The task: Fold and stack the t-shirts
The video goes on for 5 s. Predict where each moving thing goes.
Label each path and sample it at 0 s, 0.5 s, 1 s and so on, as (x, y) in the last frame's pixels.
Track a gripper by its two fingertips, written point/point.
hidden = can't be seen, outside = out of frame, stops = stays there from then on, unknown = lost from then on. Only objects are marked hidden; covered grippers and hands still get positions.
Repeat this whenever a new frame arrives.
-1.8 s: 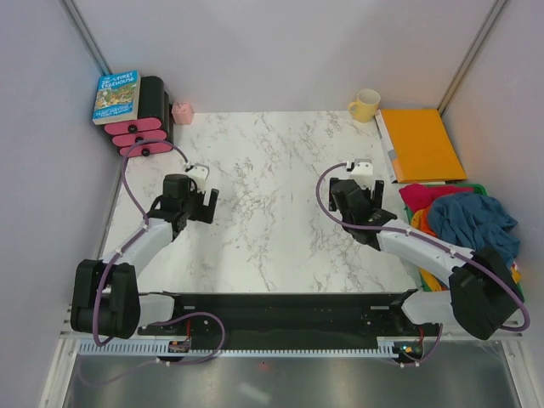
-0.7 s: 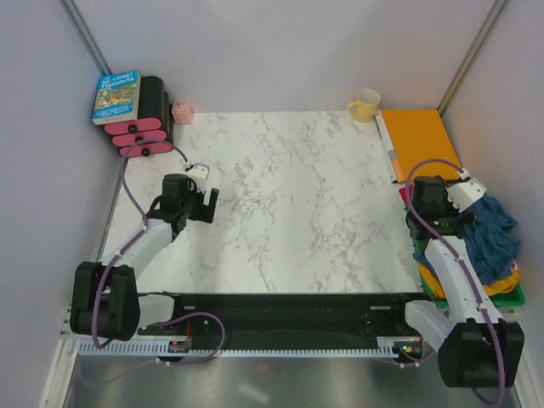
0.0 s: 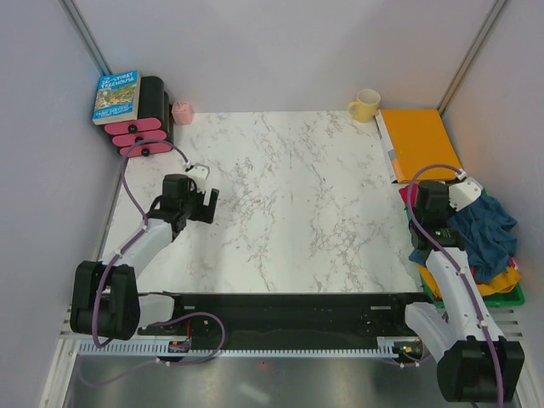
blue t-shirt: (470, 238) (363, 201) (289, 195) (260, 203) (255, 203) stops
robot's left gripper: (187, 202)/(212, 209) (182, 187)/(208, 195) (182, 185)/(209, 193) (191, 191)/(216, 199) (201, 203)/(224, 214) (202, 220)/(219, 229) (194, 210)/(215, 219) (200, 216)/(211, 220) (194, 204)/(212, 211) (200, 220)/(209, 223) (204, 215)/(206, 215)
robot's right gripper: (429, 205)/(429, 205) (344, 157)/(344, 157) (250, 171)/(250, 171) (269, 167)/(289, 162) (299, 184)/(319, 182) (299, 188)/(318, 186) (299, 188)/(317, 186) (300, 191)/(318, 189) stops

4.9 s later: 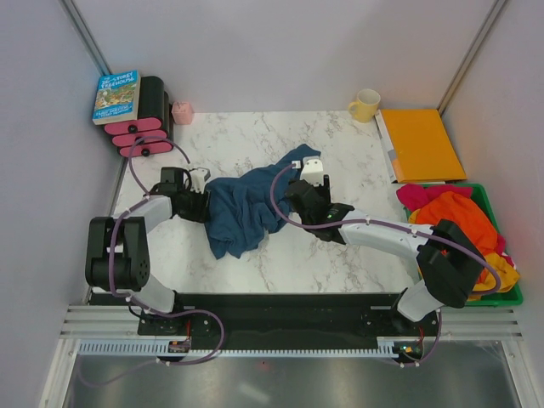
blue t-shirt: (256, 201) (255, 201) (254, 202) (254, 202) (255, 201) (266, 185) (297, 143) (274, 184) (275, 184) (281, 191) (259, 197)
robot's left gripper: (200, 215)/(209, 218) (204, 216)/(204, 216) (205, 214)/(205, 214) (205, 215)/(205, 215) (205, 214)/(205, 214) (192, 202)/(192, 202) (156, 131)/(156, 131) (143, 132)/(143, 132) (124, 125)/(124, 125) (118, 128)/(118, 128) (129, 106)/(129, 106)
robot's right gripper: (300, 194)/(318, 192) (316, 182)/(341, 185) (297, 163)/(313, 164) (314, 150)/(329, 152) (315, 153)/(323, 154) (332, 159)/(332, 159) (410, 100)/(410, 100) (418, 113)/(418, 113) (456, 97)/(456, 97) (437, 109)/(437, 109) (403, 104)/(403, 104)

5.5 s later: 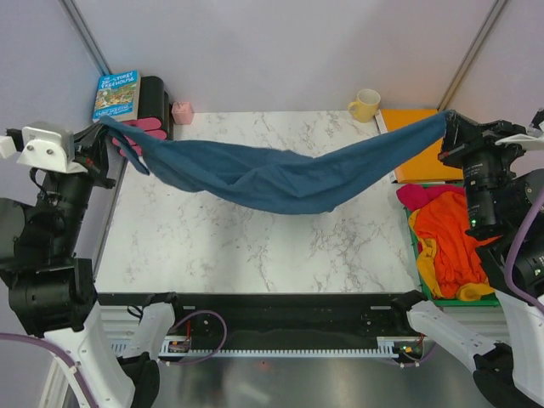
blue t-shirt: (280, 171) (251, 214) (254, 224) (253, 197) (253, 196) (253, 196) (253, 188) (253, 173) (252, 168) stops
robot's left gripper: (104, 117)/(104, 117) (126, 123)/(126, 123) (172, 129)/(172, 129) (177, 122)/(203, 127) (214, 182)/(234, 196) (225, 217)/(241, 229) (226, 219)/(238, 229) (202, 182)/(217, 191) (202, 165)/(221, 173) (217, 218)/(231, 228) (218, 204)/(233, 213)
robot's right gripper: (450, 109)/(450, 109) (416, 105)/(416, 105) (348, 110)/(348, 110) (339, 106)/(365, 110) (297, 189)/(313, 186) (292, 206)/(310, 203) (295, 201)/(314, 198) (299, 201)/(319, 198) (302, 204)/(322, 202) (301, 206)/(321, 204) (301, 209)/(320, 207)

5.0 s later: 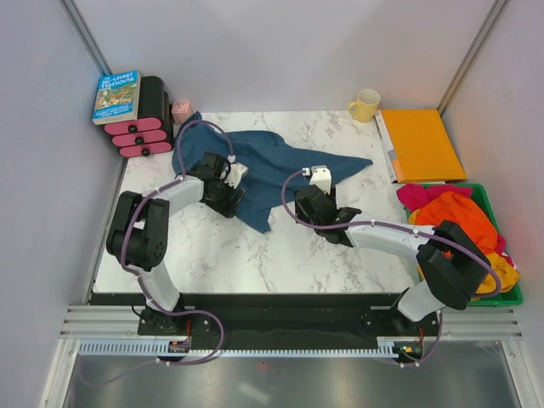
blue t-shirt: (252, 168) (253, 166) (252, 166) (249, 159) stops
robot's left gripper: (218, 206)/(233, 215) (229, 197)/(229, 197) (223, 191)/(223, 191) (234, 143)/(234, 143) (222, 155)/(236, 161) (226, 156)/(239, 162) (228, 174)/(238, 179) (219, 177)/(224, 179) (219, 182)/(220, 182) (217, 181)/(217, 181) (214, 177)/(214, 177)
robot's right gripper: (301, 209)/(321, 207) (300, 210)/(319, 207) (299, 211)/(318, 209) (299, 211)/(318, 209) (299, 212)/(318, 210) (297, 212)/(316, 210) (297, 212)/(316, 210) (300, 208)/(320, 206) (302, 204)/(322, 203) (337, 170)/(354, 174) (329, 174)/(346, 177)

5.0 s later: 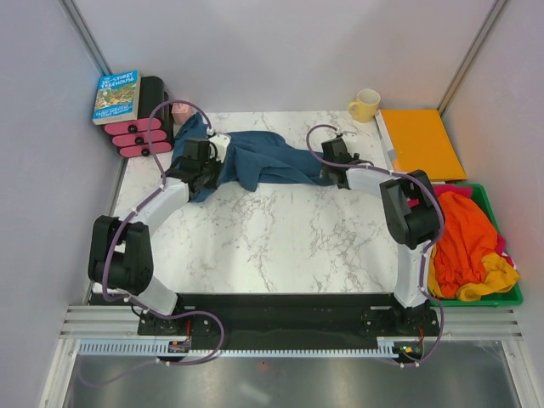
blue t-shirt: (246, 159) (253, 161) (256, 163) (258, 163) (258, 163) (252, 154) (272, 188) (269, 216) (268, 218) stops
robot's left gripper: (214, 177)/(214, 177) (209, 179)/(209, 179) (209, 186)/(209, 186) (209, 187)/(209, 187) (208, 186)/(208, 186) (156, 132)/(156, 132) (119, 142)/(119, 142) (122, 129)/(122, 129) (164, 160)/(164, 160) (169, 146)/(185, 148) (180, 168)/(198, 172)
robot's right gripper: (329, 174)/(346, 177) (354, 161)/(370, 167) (361, 147)/(376, 154) (365, 155)/(381, 161) (374, 157)/(374, 157) (345, 101)/(345, 101) (460, 112)/(460, 112) (412, 115)/(412, 115) (374, 148)/(374, 148) (354, 145)/(354, 145) (351, 139)/(351, 139)

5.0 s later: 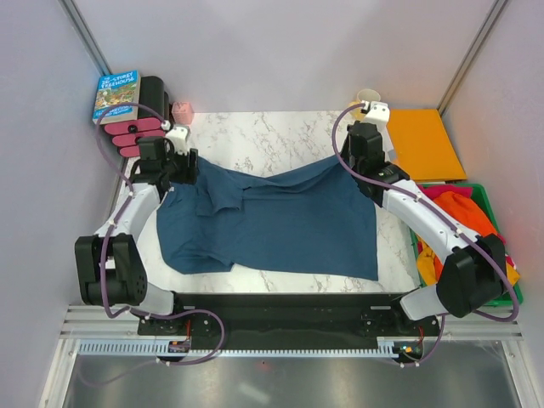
blue t-shirt: (268, 222) (268, 223) (268, 223) (268, 222) (270, 217) (270, 211) (260, 211) (248, 220) (261, 215) (270, 194) (268, 167)
robot's left gripper: (181, 168)/(198, 172) (201, 203)/(216, 208) (208, 210)/(222, 215) (208, 205)/(213, 207) (204, 200)/(204, 200) (151, 143)/(151, 143) (103, 155)/(103, 155) (13, 179)/(13, 179) (127, 115)/(127, 115) (130, 85)/(130, 85) (48, 147)/(48, 147)
robot's right gripper: (351, 139)/(351, 139) (349, 146)/(349, 146) (347, 148)/(347, 148) (347, 150)/(347, 150) (348, 150)/(348, 150) (390, 131)/(390, 131) (442, 122)/(442, 122) (443, 123)/(443, 123) (397, 122)/(397, 122) (392, 101)/(392, 101) (440, 111)/(440, 111)

